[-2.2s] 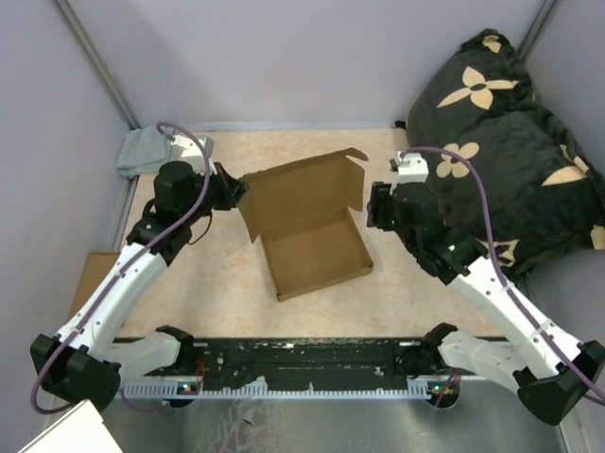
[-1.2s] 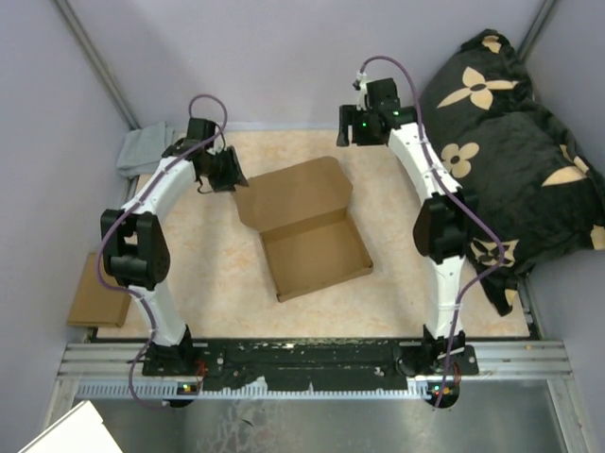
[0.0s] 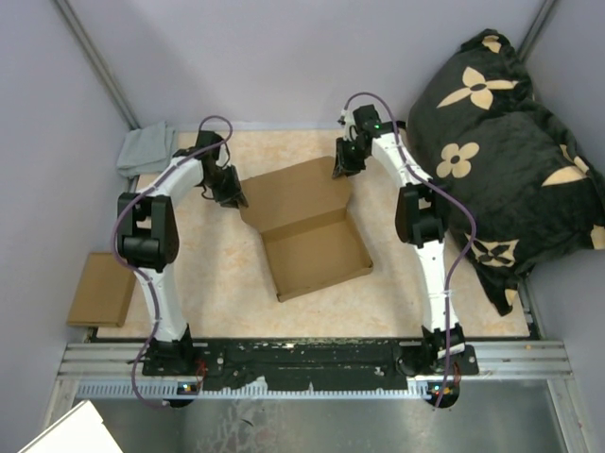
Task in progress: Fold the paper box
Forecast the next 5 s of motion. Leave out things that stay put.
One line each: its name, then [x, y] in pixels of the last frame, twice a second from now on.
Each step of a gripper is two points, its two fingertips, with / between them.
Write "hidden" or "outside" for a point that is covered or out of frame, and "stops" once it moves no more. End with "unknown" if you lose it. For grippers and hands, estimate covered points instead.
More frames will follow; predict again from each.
brown cardboard box: [304, 226] [296, 217] [286, 203] [286, 199] [300, 200] [300, 180] [296, 175] [290, 181] [287, 185] stops
robot's left gripper: [241, 207]/[246, 204] [241, 191]/[241, 191] [236, 169]/[236, 169] [234, 161]/[235, 161] [216, 150]/[227, 152] [225, 156]/[229, 157] [230, 168]/[242, 171] [219, 140]/[237, 144] [222, 138]/[239, 143] [227, 139]/[237, 142] [237, 145]/[238, 146]
robot's right gripper: [333, 178]/[336, 178] [333, 179]/[341, 178] [339, 169]/[346, 169] [339, 170]/[340, 170] [350, 156]/[350, 156] [353, 138]/[353, 138] [351, 141]/[351, 141] [342, 147]/[343, 147] [338, 152]/[339, 152] stops

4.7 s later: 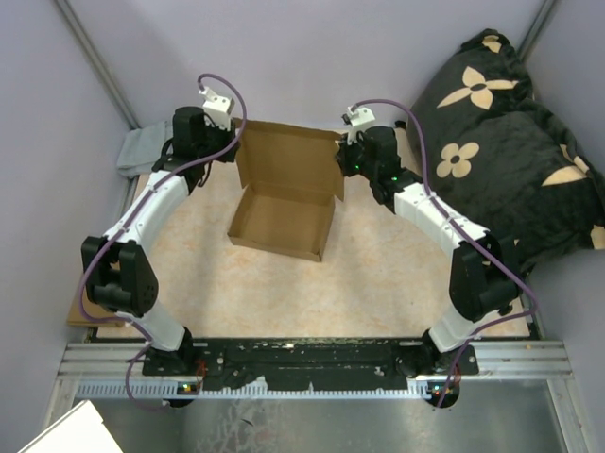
robot's left gripper: [234, 143]/[239, 144] [234, 146]/[234, 146] [234, 157]/[234, 157] [234, 163]/[234, 163] [238, 171]/[238, 171] [237, 166]/[237, 166] [235, 154]/[235, 154] [233, 151]/[233, 151] [233, 151]/[233, 151] [234, 150]/[234, 150] [236, 145]/[236, 145]
robot's right gripper: [336, 155]/[336, 155] [335, 155]/[337, 155] [331, 149]/[338, 147] [334, 149]/[340, 148] [342, 175]/[350, 173] [345, 168]/[353, 167] [347, 159]/[356, 157] [347, 156]/[362, 153] [345, 165]/[359, 161] [343, 154]/[344, 154] [340, 148]/[340, 148]

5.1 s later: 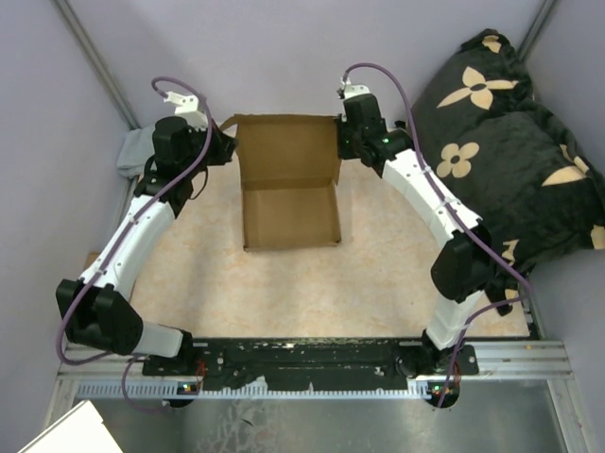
brown cardboard box: [289, 179] [291, 183] [289, 198] [286, 204] [291, 196] [289, 199] [294, 216] [295, 224] [297, 229] [297, 229] [298, 222]
robot's left gripper: [237, 140]/[237, 140] [242, 146]/[242, 146] [241, 167]/[241, 167] [241, 188]/[241, 188] [239, 177]/[239, 177] [240, 180]/[240, 180] [234, 206]/[242, 205] [219, 234]/[228, 232] [231, 214]/[240, 212] [245, 232]/[254, 230] [253, 220]/[261, 219]
robot's right gripper: [341, 147]/[341, 147] [340, 152]/[340, 152] [337, 172]/[338, 172] [337, 193]/[338, 193] [325, 160]/[326, 160] [326, 171]/[328, 171] [331, 214]/[347, 212] [353, 244]/[370, 241] [348, 211]/[357, 210] [332, 220]/[345, 219] [330, 217]/[343, 215]

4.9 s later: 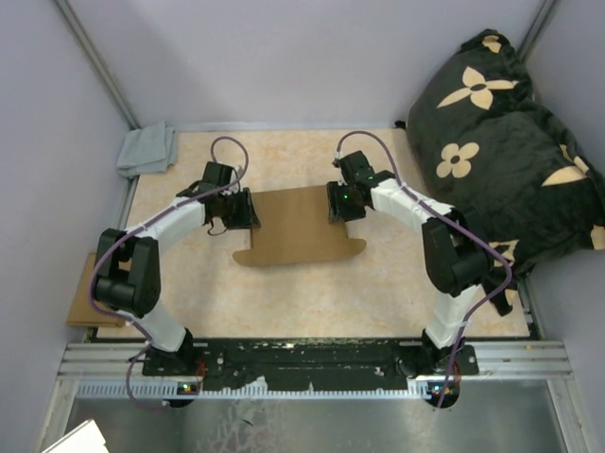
brown cardboard box: [298, 227] [299, 204] stops
robot's left gripper: [252, 226]/[260, 224] [254, 190]/[266, 188] [234, 199]/[251, 196] [240, 211]/[256, 209] [243, 217]/[258, 215] [245, 226]/[261, 223] [249, 221]/[265, 218] [253, 232]/[267, 229] [253, 227]/[266, 223] [252, 232]/[264, 229] [251, 234]/[263, 231]
robot's right gripper: [330, 220]/[343, 219] [325, 199]/[347, 198] [332, 181]/[358, 183] [328, 221]/[355, 225] [320, 229]/[348, 232] [323, 226]/[352, 228] [321, 230]/[350, 230] [317, 231]/[346, 232] [318, 235]/[346, 236] [316, 235]/[345, 237] [318, 240]/[347, 241]

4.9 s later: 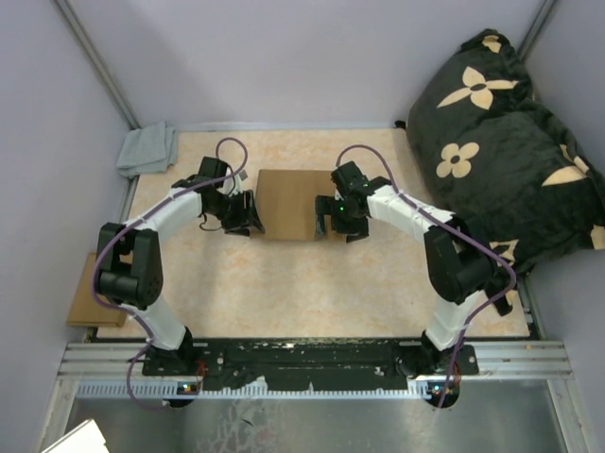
brown cardboard box: [299, 206] [300, 206] [301, 207] [302, 214] [299, 231] [297, 236] [296, 232] [292, 230] [288, 233] [291, 233] [297, 235]
robot's left gripper: [251, 234]/[264, 231] [247, 235]/[258, 233] [255, 231]/[255, 231] [263, 247]/[263, 247] [253, 243]/[253, 243] [251, 244]/[251, 244] [264, 269]/[264, 269] [265, 262]/[266, 262] [238, 250]/[240, 249] [244, 226]/[246, 225] [243, 231]/[247, 229]
robot's right gripper: [317, 239]/[346, 240] [322, 241]/[350, 240] [319, 175]/[322, 175] [304, 175]/[306, 175] [306, 200]/[310, 200] [330, 215]/[335, 215] [325, 231]/[330, 231] [331, 230]/[336, 230] [330, 185]/[335, 186] [301, 192]/[306, 192] [310, 191]/[315, 191]

